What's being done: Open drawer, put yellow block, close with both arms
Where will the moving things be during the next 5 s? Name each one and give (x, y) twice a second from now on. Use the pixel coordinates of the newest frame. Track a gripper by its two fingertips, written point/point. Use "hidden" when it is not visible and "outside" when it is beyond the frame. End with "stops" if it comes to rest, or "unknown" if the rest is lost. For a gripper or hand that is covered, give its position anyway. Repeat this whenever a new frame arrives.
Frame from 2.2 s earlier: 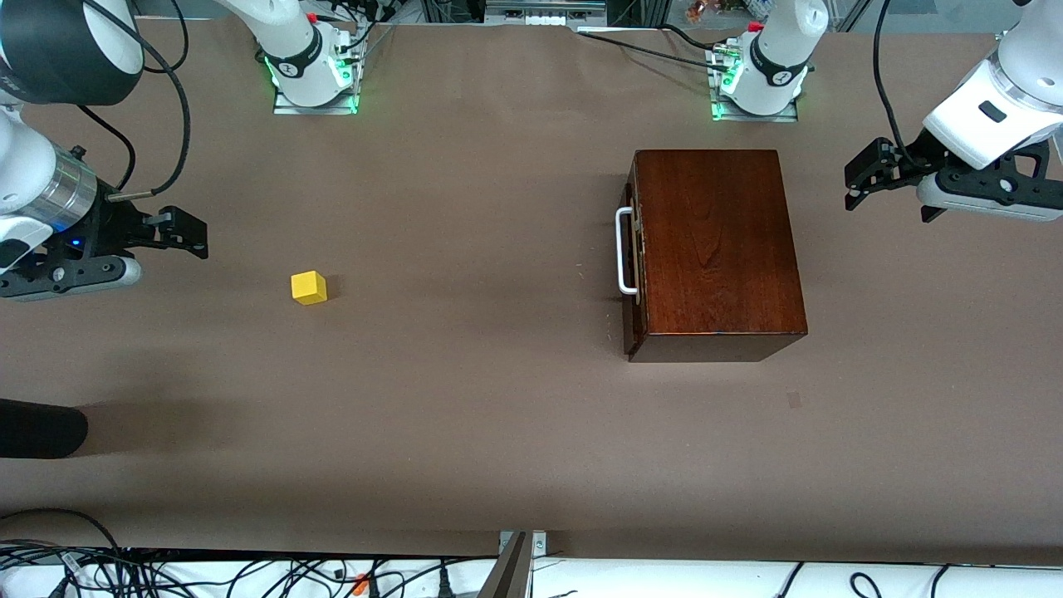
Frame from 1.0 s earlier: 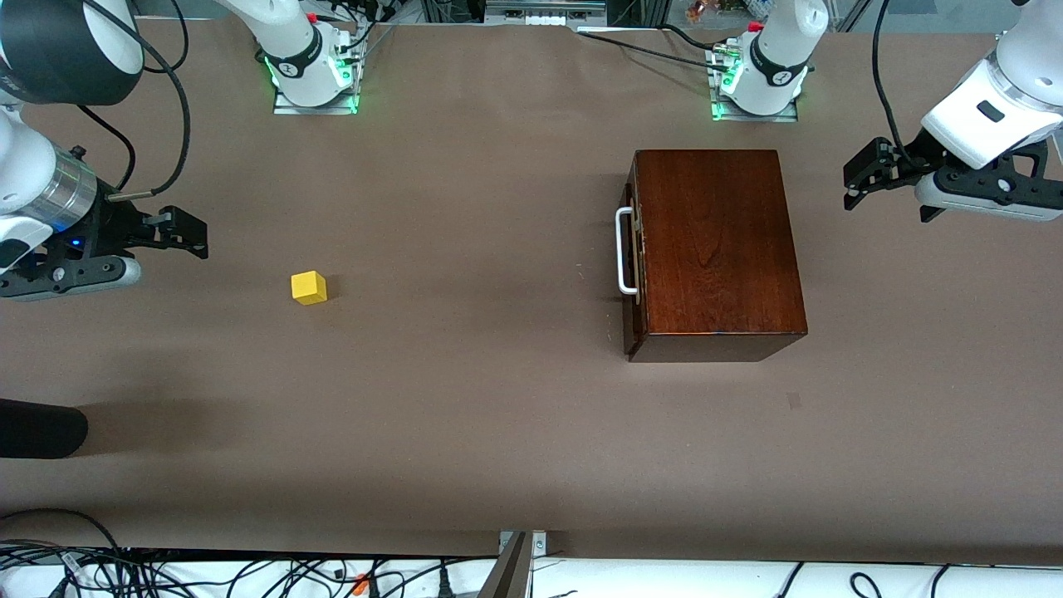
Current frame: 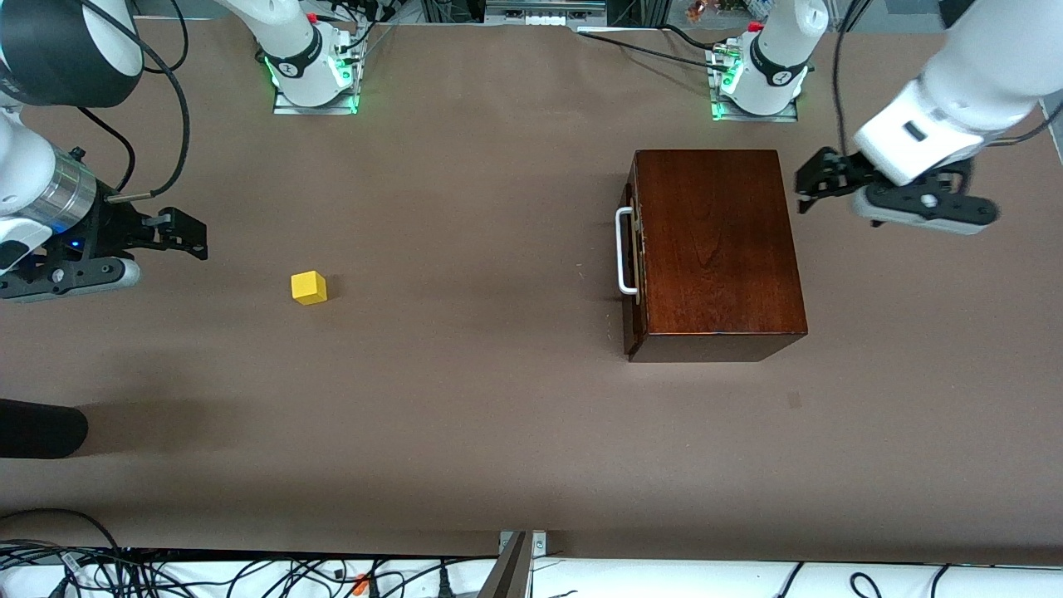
wooden drawer with white handle: (701, 252) (701, 252) (701, 252) (701, 252) (701, 252) (701, 252) (701, 252) (698, 252) (686, 252) (673, 252) (665, 252)
robot's left gripper: (799, 208)/(867, 220) (653, 224)/(712, 232) (573, 241)/(625, 247) (577, 247)/(625, 250) (585, 244)/(631, 246) (586, 241)/(631, 243) (582, 241)/(627, 243) (575, 240)/(619, 240) (554, 242)/(599, 243) (543, 243)/(589, 243) (536, 243)/(582, 244)
robot's right gripper: (134, 263)/(201, 254) (143, 266)/(203, 257) (132, 266)/(195, 258) (133, 270)/(198, 261) (170, 293)/(229, 285) (210, 306)/(265, 296) (245, 304)/(293, 297) (260, 294)/(305, 288) (283, 287)/(325, 280) (285, 285)/(326, 278) (295, 285)/(321, 281)

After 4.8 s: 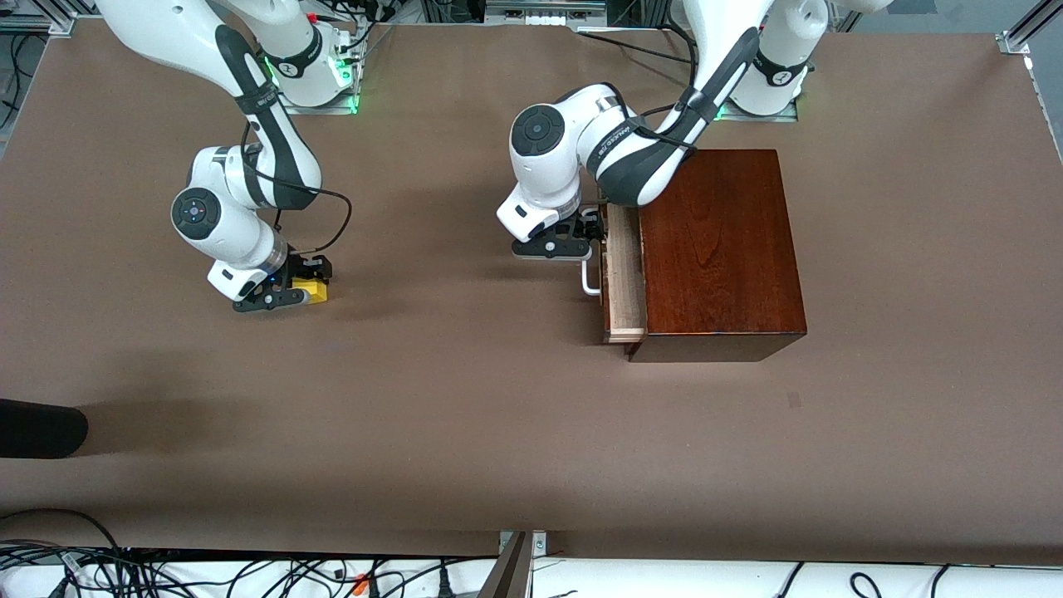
yellow block: (309, 287) (308, 291) (293, 299) (280, 312) (278, 319) (309, 309) (403, 277) (511, 245) (602, 224) (615, 226) (616, 232)
robot's left gripper: (539, 242)/(585, 243) (530, 243)/(576, 244) (530, 243)/(576, 244) (525, 237)/(573, 241) (562, 237)/(615, 242) (678, 261)/(741, 270) (801, 256)/(870, 272) (886, 201)/(960, 209) (885, 190)/(957, 197) stops
robot's right gripper: (291, 285)/(324, 280) (295, 287)/(320, 283) (276, 296)/(304, 291) (260, 310)/(289, 303) (256, 317)/(286, 310) (267, 315)/(298, 307) (378, 278)/(406, 262) (520, 231)/(542, 208) (598, 227)/(613, 205) (606, 240)/(615, 217) (608, 242)/(612, 219)

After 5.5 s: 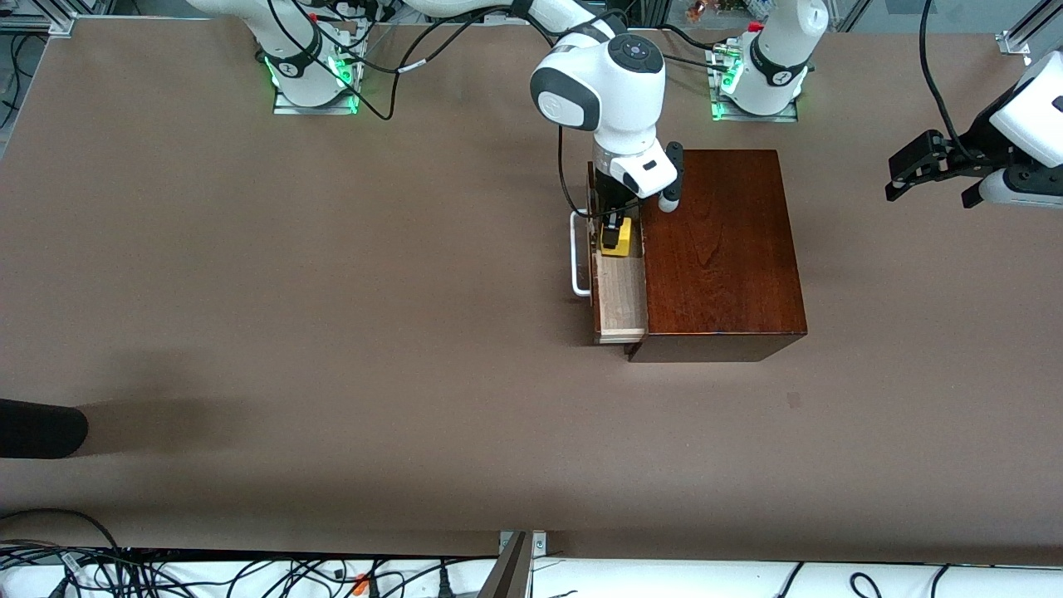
robot's left gripper: (890, 194)/(962, 201) (889, 194)/(961, 201) (887, 196)/(958, 203) (873, 214)/(940, 220) (885, 214)/(955, 220) (884, 212)/(955, 219) (885, 212)/(955, 219) (883, 212)/(953, 218) (875, 211)/(945, 219) (840, 204)/(906, 224) (651, 211)/(691, 254)
robot's right gripper: (609, 247)/(612, 225) (609, 249)/(611, 228) (609, 250)/(610, 228) (602, 256)/(606, 218) (589, 228)/(604, 187) (431, 256)/(475, 211) (238, 263)/(303, 226) (163, 227)/(230, 202) (161, 218)/(229, 200) (137, 210)/(205, 193) (129, 207)/(199, 190)

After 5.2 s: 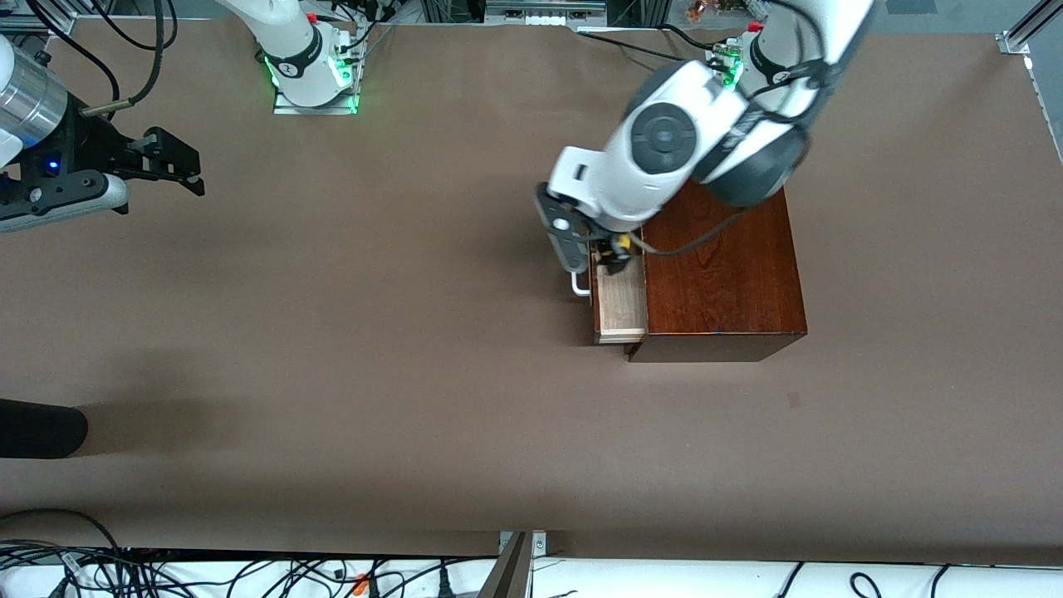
wooden drawer with white handle: (658, 252) (659, 252) (662, 252) (681, 252) (694, 252) stops
robot's left gripper: (580, 214)/(602, 261) (542, 216)/(542, 260) (568, 231)/(566, 276) (594, 231)/(593, 277) (602, 235)/(602, 281) (606, 238)/(607, 284) (602, 236)/(607, 284) (648, 221)/(687, 265) (789, 229)/(858, 244) (875, 211)/(945, 215) (883, 207)/(952, 208)
robot's right gripper: (129, 207)/(198, 190) (123, 207)/(193, 192) (122, 207)/(192, 191) (116, 208)/(186, 192) (113, 208)/(184, 192) (99, 203)/(172, 192) stops

